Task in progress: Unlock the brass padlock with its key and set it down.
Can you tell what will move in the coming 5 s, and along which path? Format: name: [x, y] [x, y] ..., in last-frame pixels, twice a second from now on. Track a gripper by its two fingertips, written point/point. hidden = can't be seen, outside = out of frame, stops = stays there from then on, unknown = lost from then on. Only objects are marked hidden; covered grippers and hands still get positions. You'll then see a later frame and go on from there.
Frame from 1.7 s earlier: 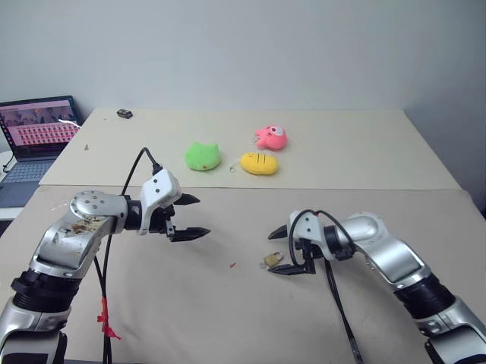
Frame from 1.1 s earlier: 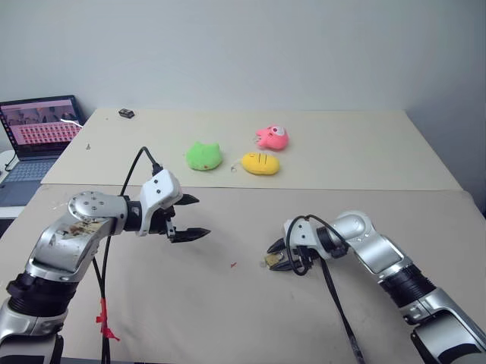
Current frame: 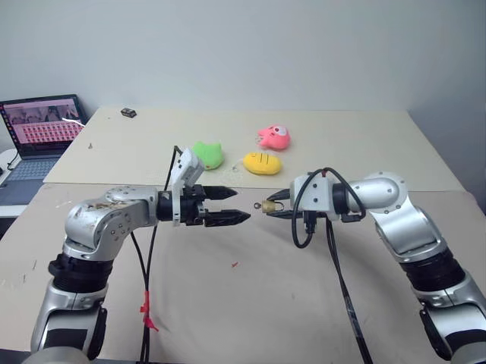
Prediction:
brass padlock: [272, 206] [272, 205] [272, 204] [274, 203] stops
left gripper: [238, 193]/[251, 215] [245, 193]/[257, 211] [251, 194]/[260, 208] [259, 200]/[263, 205] [262, 201]/[265, 205] [256, 197]/[264, 206] [267, 197]/[272, 198] [272, 197]/[277, 192] stops
right gripper: [266, 199]/[266, 214] [266, 198]/[266, 214] [266, 196]/[266, 212] [268, 195]/[267, 211] [269, 194]/[269, 210] [269, 192]/[268, 208] stops

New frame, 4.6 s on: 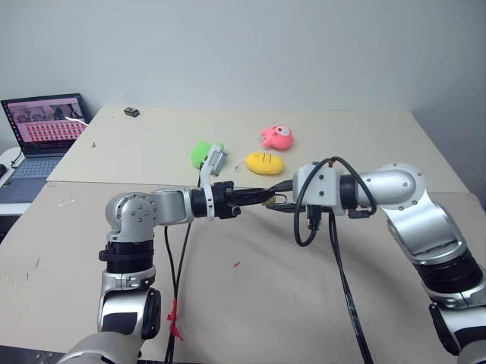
brass padlock: [273, 199] [273, 199] [274, 199] [275, 198] [275, 197] [274, 197] [274, 196] [276, 192] [276, 193] [276, 193] [278, 190]
right gripper: [267, 190]/[266, 207] [267, 190]/[266, 207] [268, 190]/[266, 207] [268, 190]/[267, 206] [270, 190]/[267, 209] [278, 186]/[275, 202] [286, 187]/[282, 199] [286, 196]/[284, 198] [292, 196]/[291, 197] [289, 190]/[288, 193] [283, 191]/[282, 193]

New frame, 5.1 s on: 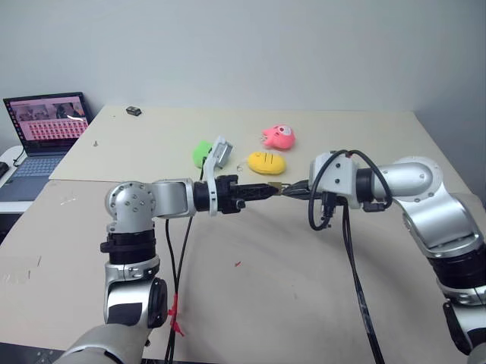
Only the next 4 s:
brass padlock: [278, 189] [273, 184] [265, 202] [258, 238] [260, 256] [253, 253] [253, 255] [246, 256] [237, 255]
left gripper: [276, 190]/[279, 190] [272, 187]/[274, 186] [264, 204]/[266, 203] [256, 240]/[259, 240] [258, 258]/[260, 259] [251, 253]/[254, 253] [251, 256]/[253, 256] [249, 256]/[257, 255] [181, 235]/[199, 244]
right gripper: [282, 191]/[281, 193] [285, 179]/[283, 185] [290, 181]/[285, 208] [290, 181]/[284, 219] [294, 179]/[286, 217] [296, 177]/[287, 215] [297, 177]/[287, 215] [295, 180]/[286, 218] [295, 186]/[289, 223]

